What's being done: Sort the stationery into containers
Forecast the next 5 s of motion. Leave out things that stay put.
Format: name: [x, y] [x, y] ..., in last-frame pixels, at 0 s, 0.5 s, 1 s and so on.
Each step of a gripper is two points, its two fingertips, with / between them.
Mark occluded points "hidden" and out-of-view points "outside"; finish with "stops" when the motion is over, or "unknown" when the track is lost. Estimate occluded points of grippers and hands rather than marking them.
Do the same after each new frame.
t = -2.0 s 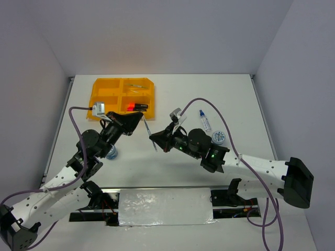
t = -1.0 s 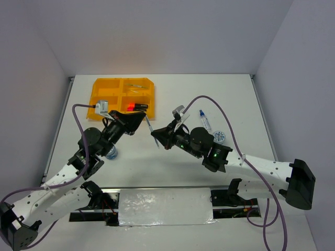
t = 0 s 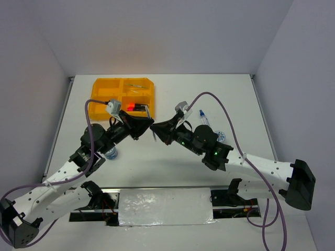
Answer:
thin blue pen: [151, 124] [153, 128] [153, 128] [154, 127] [154, 125] [155, 125] [148, 110] [143, 99] [139, 92] stops
robot's left gripper: [153, 119]/[153, 119] [156, 124]/[156, 124] [146, 106]/[153, 115] [153, 109]/[157, 112] [154, 109]/[155, 110] [154, 111]/[155, 112] [116, 107]/[133, 105] [97, 123]/[117, 124] [103, 132]/[122, 134] stops
robot's right gripper: [150, 126]/[152, 125] [148, 129]/[149, 129] [149, 130]/[150, 128] [149, 129]/[150, 128] [149, 125]/[150, 124] [150, 125]/[151, 124] [147, 107]/[148, 106] [137, 75]/[138, 74] [139, 84]/[140, 83] [138, 85]/[139, 84] [134, 89]/[143, 76]

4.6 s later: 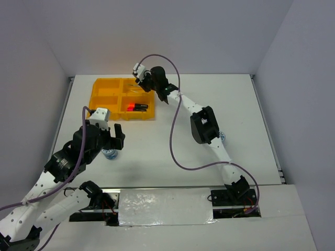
round blue-and-white jar: [109, 151] [109, 151] [109, 151] [109, 151] [109, 133] [109, 106] [102, 79] [105, 82] [110, 86] [113, 85] [114, 86]
robot's left gripper: [105, 132]/[124, 135] [103, 131]/[122, 133] [103, 135]/[120, 129] [100, 143]/[116, 135] [100, 153]/[114, 145] [100, 128]/[113, 121] [91, 75]/[103, 67] [96, 83]/[107, 76] [102, 87]/[112, 80] [106, 85]/[116, 79] [107, 82]/[120, 74]
robot's right gripper: [138, 85]/[140, 82] [136, 89]/[145, 77] [173, 71]/[192, 64] [166, 126]/[181, 121] [159, 129]/[174, 123] [160, 127]/[175, 120] [162, 127]/[177, 120] stops

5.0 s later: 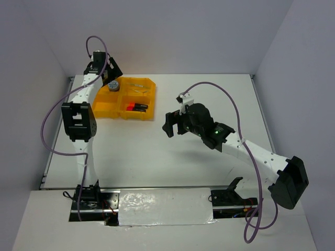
round blue-and-white jar: hidden [218, 139] [218, 139] [218, 139] [218, 139] [218, 139] [218, 139] [218, 139] hidden hidden [94, 66]
robot's left gripper: [107, 83]/[120, 75] [107, 81]/[123, 73] [121, 126]/[138, 123] [134, 128]/[151, 128] [186, 127]/[197, 137] [215, 123]/[223, 137] [217, 127]/[224, 141] [217, 130]/[224, 143] [218, 133]/[223, 144] [170, 66]/[183, 69] [80, 63]/[91, 55]
robot's right gripper: [163, 127]/[179, 120] [189, 117]/[206, 119] [211, 127]/[227, 133] [212, 128]/[229, 135] [231, 117]/[249, 126] [250, 119]/[270, 130] [249, 120]/[269, 130] [248, 121]/[268, 130] [248, 121]/[268, 130] [244, 120]/[264, 128] [216, 121]/[234, 125]

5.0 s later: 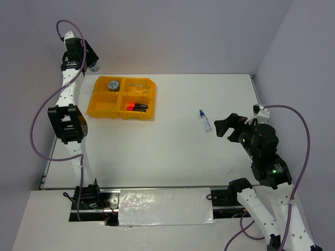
round blue-and-white jar: [94, 66] [96, 76] [99, 81] [100, 82] [102, 84] [104, 86] [103, 86] hidden hidden [103, 86] [103, 86]
clear bottle with blue cap: [205, 121] [205, 121] [205, 121] [205, 121] [205, 121] [205, 121] [205, 121] [205, 121] [204, 121] [180, 117] [166, 118]
robot's left gripper: [83, 62]/[94, 56] [86, 74]/[97, 68] [92, 78]/[103, 73] [91, 79]/[102, 74] [94, 80]/[105, 76] [94, 85]/[108, 80] [88, 76]/[102, 70] [114, 87]/[126, 78] [122, 104]/[135, 96] [153, 111]/[165, 108] [164, 113]/[168, 112]
robot's right gripper: [215, 121]/[232, 124] [214, 119]/[231, 122] [215, 119]/[231, 121] [214, 120]/[231, 122] [214, 120]/[231, 122] [213, 121]/[230, 122] [205, 117]/[221, 118] [203, 113]/[213, 113] [205, 124]/[207, 124] [174, 123]/[177, 121] [163, 125]/[165, 124]

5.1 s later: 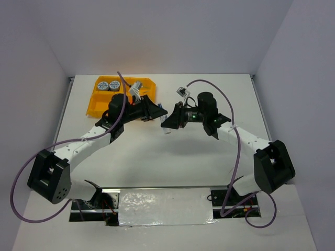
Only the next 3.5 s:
clear bottle with blue cap: [164, 119] [130, 108] [113, 105] [110, 105] [107, 106] [106, 104] [105, 106] [105, 107]
robot's left gripper: [164, 113]/[167, 112] [135, 107]/[139, 105] [92, 92]/[95, 87] [93, 95]/[95, 90] [95, 105]/[100, 91] [80, 89]/[90, 74] [83, 117]/[101, 111] [78, 127]/[97, 122]
robot's right gripper: [161, 125]/[163, 123] [170, 115]/[179, 115] [179, 123]/[190, 125] [180, 123]/[191, 124] [181, 124]/[193, 124] [189, 120]/[203, 120] [221, 115]/[240, 116] [224, 121]/[244, 122]

